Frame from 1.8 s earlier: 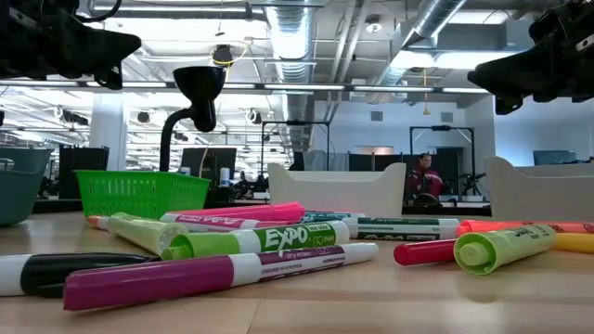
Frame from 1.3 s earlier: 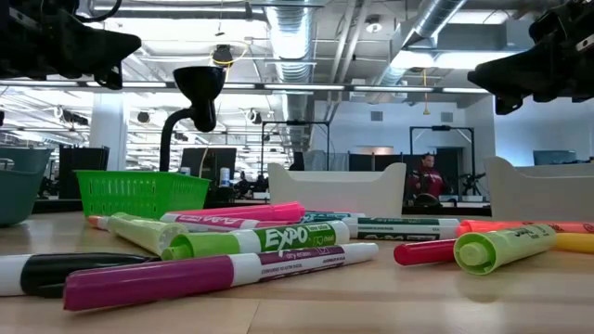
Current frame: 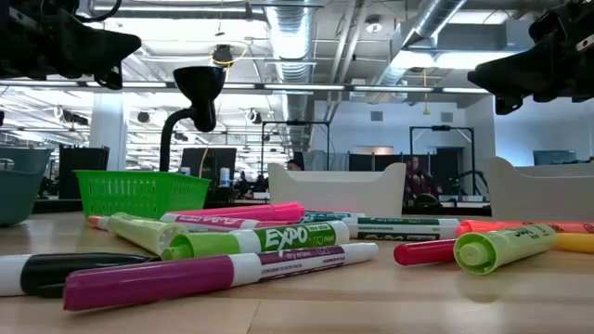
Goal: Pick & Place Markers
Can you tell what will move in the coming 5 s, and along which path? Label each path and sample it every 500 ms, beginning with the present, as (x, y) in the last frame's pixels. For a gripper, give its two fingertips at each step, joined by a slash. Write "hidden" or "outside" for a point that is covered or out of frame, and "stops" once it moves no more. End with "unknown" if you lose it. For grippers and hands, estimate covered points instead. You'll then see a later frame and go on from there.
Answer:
pink highlighter: (236, 214) (236, 214) (236, 214) (236, 214) (236, 214) (236, 214) (236, 214) (236, 214) (236, 214) (235, 214) (233, 203)
robot's left gripper: (140, 43)/(140, 43) (140, 43)/(140, 43) (140, 43)/(140, 43) (140, 43)/(140, 43) (140, 41)/(140, 41) outside (200, 16)/(196, 5) (275, 86)/(274, 76) (236, 177)/(233, 169) (230, 216)/(225, 218) (230, 218)/(228, 219)
robot's right gripper: (475, 72)/(468, 78) (475, 72)/(468, 78) (475, 72)/(468, 78) (475, 72)/(468, 78) (475, 72)/(468, 78) (475, 72)/(468, 78) (475, 63)/(468, 69) (469, 35)/(466, 41) (474, 21)/(470, 27) (467, 43)/(458, 58) (462, 50)/(454, 66)

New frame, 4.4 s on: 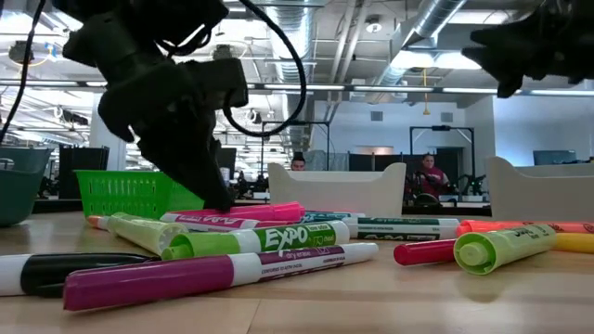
pink highlighter: (236, 214) (230, 214) (244, 156) (146, 70) hidden hidden hidden hidden hidden hidden hidden
robot's left gripper: (230, 211)/(227, 210) (229, 218)/(228, 219) (242, 178)/(241, 177) (163, 52)/(161, 43) outside outside outside (30, 81)/(20, 61) (176, 21)/(174, 9) (201, 54)/(207, 48) (207, 66)/(214, 62)
robot's right gripper: (469, 39)/(461, 53) (463, 49)/(454, 66) (463, 42)/(455, 58) (464, 34)/(456, 50) (464, 33)/(456, 49) (464, 31)/(456, 48) (448, 29)/(441, 47) (389, 67)/(385, 79) (454, 149)/(439, 156) (508, 226)/(481, 225) (513, 271)/(494, 265)

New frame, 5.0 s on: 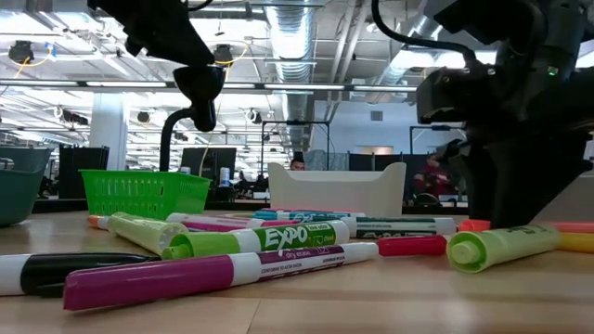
orange highlighter: (531, 229) (461, 77) (374, 44) (305, 21) (272, 25) (181, 29) (90, 33) (45, 46) hidden hidden hidden
lime Sharpie highlighter: (502, 246) (479, 244) (476, 243) stops
robot's left gripper: (207, 66)/(214, 62) (210, 68)/(218, 64) (299, 32)/(300, 25) (311, 31)/(313, 12) (309, 34)/(310, 30) (288, 44)/(290, 39) (98, 77)/(93, 68) outside outside outside outside
robot's right gripper: (513, 271)/(494, 265) (416, 38)/(410, 44) outside outside outside outside/(268, 1) (265, 12)/(269, 31) (265, 30)/(269, 46) (265, 32)/(269, 49) (265, 31)/(269, 48) (263, 18)/(265, 37)

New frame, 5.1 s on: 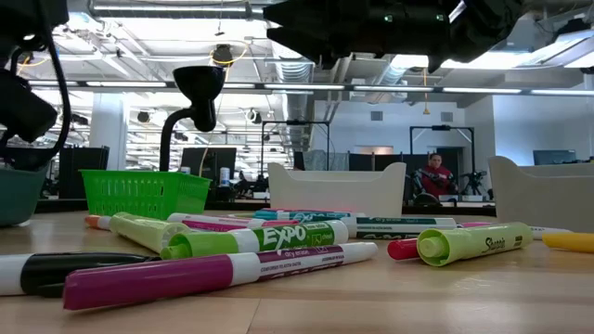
pale yellow highlighter: (147, 232) (147, 232) (147, 232) (146, 232) (143, 232) (156, 211) (68, 114) hidden hidden hidden hidden
robot's left gripper: outside outside (106, 124)/(94, 101) (153, 199)/(123, 198) (127, 226)/(95, 230) (118, 213)/(106, 213) (26, 100)/(17, 92) outside outside outside (23, 125)/(3, 96)
robot's right gripper: (263, 13)/(266, 32) (256, 2)/(260, 22) (256, 12)/(260, 31) (256, 22)/(259, 40) (259, 40)/(261, 59) (260, 46)/(262, 64) (262, 52)/(263, 70) (264, 65)/(266, 80) (263, 42)/(260, 60) (261, 26)/(256, 47) (259, 21)/(255, 42)

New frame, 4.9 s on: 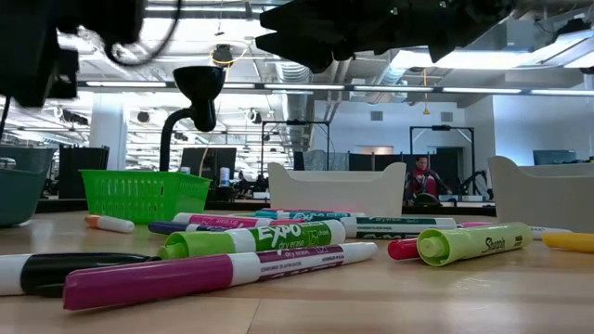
blue highlighter: hidden hidden hidden (6, 227) (17, 231) hidden hidden (3, 245) (38, 204) (32, 90) hidden
robot's left gripper: (28, 111)/(17, 82) (32, 156)/(8, 144) outside outside outside outside (71, 128)/(36, 111) outside (87, 171)/(74, 170) outside outside
robot's right gripper: (259, 21)/(255, 42) (259, 18)/(255, 39) (259, 18)/(255, 39) (259, 18)/(255, 39) (259, 18)/(255, 39) (261, 29)/(256, 49) (260, 32)/(256, 50) (260, 40)/(257, 56) (260, 39)/(257, 56) (263, 52)/(260, 66) (265, 60)/(262, 73)

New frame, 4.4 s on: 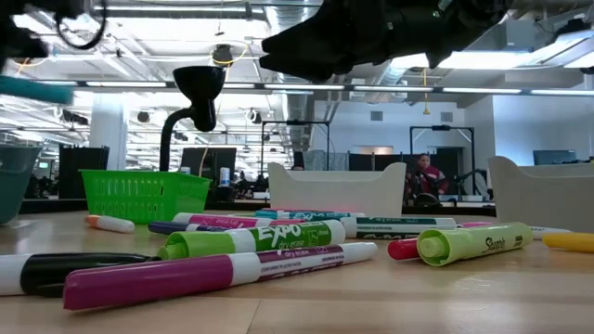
dark green Expo marker: (385, 228) (385, 228) (385, 228) (385, 228) (385, 228) (385, 228) (382, 228) (368, 225) (353, 221) (360, 222) (354, 220)
robot's left gripper: outside outside outside (140, 82)/(133, 67) (238, 140)/(233, 142) (252, 69)/(254, 61) (243, 33)/(245, 20) stops
robot's right gripper: (262, 48)/(259, 63) (265, 61)/(262, 74) (265, 59)/(261, 73) (268, 65)/(264, 80) (319, 115)/(309, 136) (384, 230)/(366, 224) (379, 243)/(366, 233) (369, 234)/(361, 226) (353, 221)/(346, 211) (362, 229)/(357, 224) (364, 230)/(361, 227)

